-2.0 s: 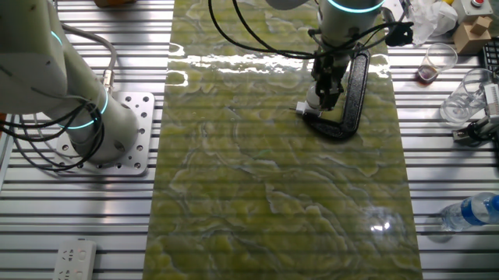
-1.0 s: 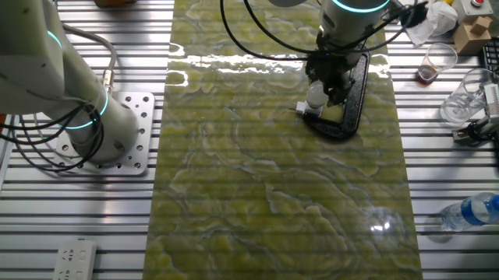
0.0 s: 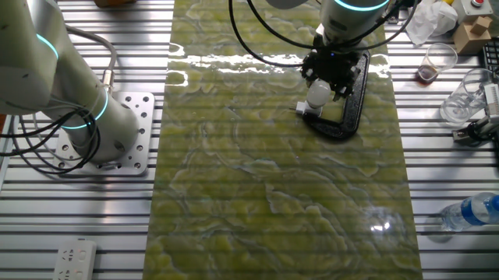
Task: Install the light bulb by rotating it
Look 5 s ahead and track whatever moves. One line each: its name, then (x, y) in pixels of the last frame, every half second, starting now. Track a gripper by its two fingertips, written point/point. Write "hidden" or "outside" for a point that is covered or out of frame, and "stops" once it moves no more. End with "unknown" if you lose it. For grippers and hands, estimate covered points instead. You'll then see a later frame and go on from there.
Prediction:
gripper: (312, 86)/(334, 97) (311, 85)/(333, 96) (311, 85)/(332, 97) (313, 87)/(329, 96) (314, 86)/(328, 97) (317, 85)/(326, 99) (318, 86)/(322, 101) (318, 86)/(321, 101) (316, 83)/(324, 103) (311, 85)/(328, 102) (308, 88)/(330, 99)

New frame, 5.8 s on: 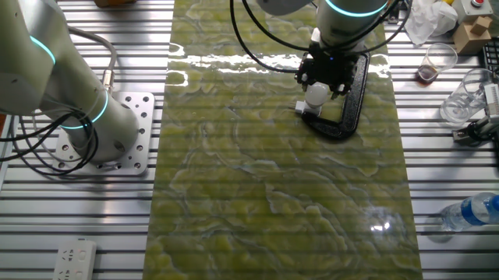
gripper: (307, 89)/(331, 96) (309, 90)/(328, 96) (310, 89)/(327, 96) (312, 87)/(326, 99) (314, 86)/(323, 100) (316, 86)/(321, 102) (318, 86)/(319, 102) (318, 86)/(319, 102) (317, 86)/(321, 102) (311, 81)/(327, 105) (309, 86)/(329, 100)

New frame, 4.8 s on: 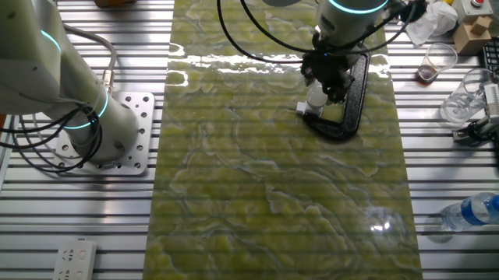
gripper: (310, 85)/(328, 102) (308, 88)/(330, 98) (307, 90)/(331, 96) (307, 90)/(331, 95) (309, 90)/(328, 95) (310, 90)/(327, 96) (311, 88)/(326, 97) (312, 87)/(325, 99) (312, 87)/(325, 99) (310, 82)/(330, 98) (310, 68)/(333, 93)

